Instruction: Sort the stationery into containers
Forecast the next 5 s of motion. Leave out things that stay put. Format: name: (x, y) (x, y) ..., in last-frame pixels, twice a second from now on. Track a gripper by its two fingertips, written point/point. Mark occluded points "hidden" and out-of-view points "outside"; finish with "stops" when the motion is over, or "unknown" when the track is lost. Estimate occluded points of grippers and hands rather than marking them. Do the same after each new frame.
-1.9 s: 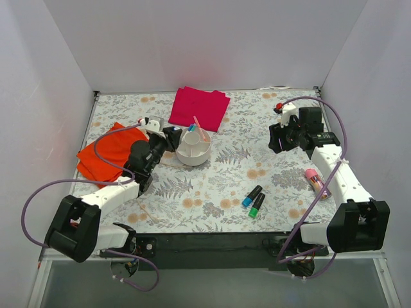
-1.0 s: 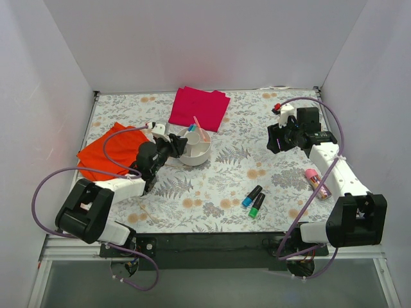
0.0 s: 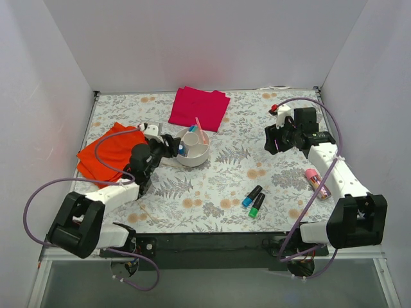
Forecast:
green-capped black highlighter: (257, 205) (257, 205) hidden hidden hidden hidden (215, 138) (198, 129) (197, 141) (197, 147) (197, 155)
robot's left gripper: (168, 135)/(180, 137) (181, 123)/(194, 136) (160, 127)/(179, 137) (140, 123)/(162, 129) (136, 123)/(158, 128) (137, 126)/(158, 131) (135, 132)/(155, 135) (132, 131)/(152, 136) (132, 134)/(152, 139) (133, 136)/(153, 140) (131, 127)/(151, 133)
robot's right gripper: (265, 147)/(276, 142) (268, 163)/(274, 153) (259, 210)/(250, 199) (256, 216)/(249, 211) (256, 217)/(252, 214) (233, 163)/(231, 158) (203, 128)/(204, 124) (193, 122)/(194, 118) (192, 133)/(193, 130) (194, 137)/(195, 134) (216, 126)/(223, 106)

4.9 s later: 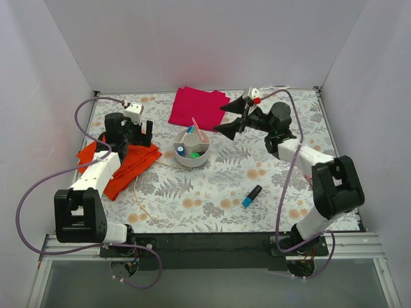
blue-capped black highlighter: (252, 196) (252, 196) hidden (250, 196) (235, 168) (211, 128) (200, 132) (200, 138) (199, 142) (199, 149) (198, 151)
robot's left gripper: (132, 130)/(152, 135) (129, 118)/(150, 124) (129, 125)/(151, 130) (129, 127)/(150, 133) (129, 128)/(151, 134) (130, 131)/(151, 136) (131, 133)/(152, 138) (132, 133)/(152, 138) (132, 130)/(152, 135) (131, 130)/(152, 136) (133, 117)/(153, 124)
robot's right gripper: (212, 126)/(219, 108) (244, 188)/(237, 169) (253, 208)/(242, 196) (250, 207)/(244, 200) (220, 159)/(218, 155) (202, 122)/(203, 119) (197, 130)/(197, 127) (195, 134)/(195, 131) (195, 134)/(195, 132) (195, 139)/(197, 127) (242, 112)/(255, 100)

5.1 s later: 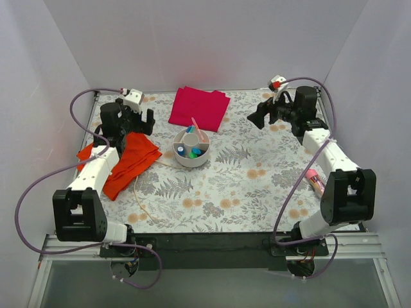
pink-capped clear tube of pens: (317, 184) (317, 184) (317, 184) (317, 184) (317, 184) (316, 184) (302, 124) (230, 123) (195, 118) (190, 128) (189, 135)
robot's left gripper: (135, 113)/(155, 121) (165, 99)/(182, 111) (165, 108)/(182, 118) (163, 116)/(181, 125) (162, 115)/(180, 125) (162, 115)/(179, 124) (159, 110)/(178, 120) (146, 106)/(166, 114) (140, 112)/(161, 119) (137, 115)/(158, 122) (136, 118)/(157, 124)
robot's right gripper: (248, 116)/(261, 104) (293, 153)/(311, 147) (300, 163)/(318, 157) (299, 168)/(315, 163) (299, 177)/(315, 172) (303, 178)/(311, 175) (287, 114)/(295, 108) (219, 117)/(223, 110) (189, 112)/(193, 103) (182, 122)/(186, 113) (184, 133)/(187, 124)

